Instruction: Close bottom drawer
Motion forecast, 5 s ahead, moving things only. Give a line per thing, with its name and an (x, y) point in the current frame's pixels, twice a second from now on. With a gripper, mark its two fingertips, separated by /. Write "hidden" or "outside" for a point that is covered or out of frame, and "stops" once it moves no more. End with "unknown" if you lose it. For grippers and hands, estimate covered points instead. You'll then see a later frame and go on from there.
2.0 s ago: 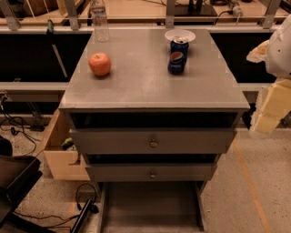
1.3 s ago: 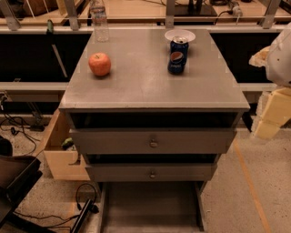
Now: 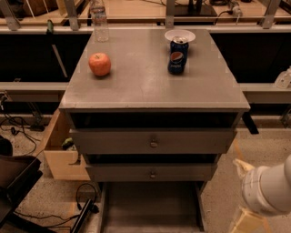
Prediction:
robot gripper with pale yellow fingers: (234, 161)/(231, 231) (230, 175)/(227, 231) (228, 181)/(224, 231) (225, 187)/(221, 231) (217, 203)/(214, 231) (213, 203)/(210, 231) (208, 211)/(206, 231) (214, 219)/(212, 230) outside outside outside

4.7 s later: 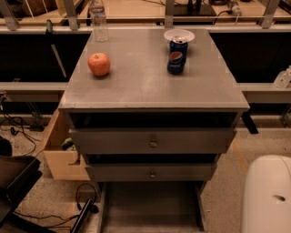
gray bottom drawer with round knob: (151, 207) (151, 207) (151, 207) (151, 207) (151, 207) (151, 207) (151, 204) (151, 198) (151, 194) (151, 187) (151, 181)
robot gripper with pale yellow fingers: outside outside outside outside outside outside outside (167, 231)/(166, 231) (165, 230)/(163, 231) (161, 220)/(159, 223) (158, 214)/(157, 217)

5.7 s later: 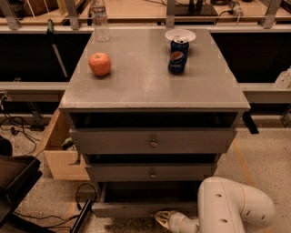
robot gripper with pale yellow fingers: (156, 213)/(155, 216) (156, 213)/(155, 216) (156, 213)/(155, 216) (156, 213)/(155, 216) (156, 213)/(155, 216) (155, 213)/(153, 221) (157, 209)/(155, 228) (158, 206)/(156, 231) (158, 206)/(153, 225) (156, 211)/(154, 218) (155, 211)/(153, 213)

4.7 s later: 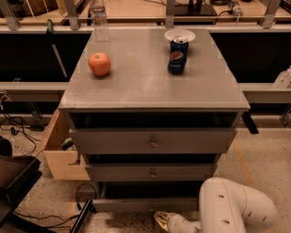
gray bottom drawer with round knob: (151, 176) (151, 176) (151, 175) (151, 175) (151, 175) (151, 175) (151, 175) (151, 175) (151, 175) (150, 169) (150, 167)
robot gripper with pale yellow fingers: (156, 213)/(154, 216) (154, 210)/(153, 213) (154, 208)/(152, 211) (153, 207)/(152, 211) (153, 207)/(152, 211) (153, 207)/(152, 211) (153, 207)/(152, 211) (153, 207)/(151, 212) (153, 207)/(150, 215) (158, 197)/(151, 226) (159, 194)/(150, 224)

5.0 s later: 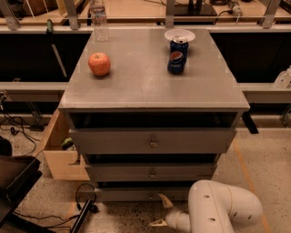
robot gripper with pale yellow fingers: (159, 194)/(150, 224) (154, 198)/(150, 214) (151, 198)/(149, 202) (150, 198)/(148, 201) (150, 198)/(148, 201) (150, 198)/(148, 201) (150, 198)/(148, 201) (150, 198)/(148, 201) (150, 198)/(148, 201) (150, 198)/(148, 210) (150, 198)/(147, 220)

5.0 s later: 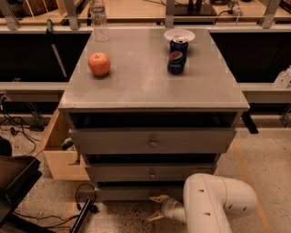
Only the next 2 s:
robot gripper with pale yellow fingers: (150, 198)/(147, 220) (151, 192)/(147, 219) (151, 192)/(146, 210) (167, 193)/(163, 203) (182, 193)/(179, 195)

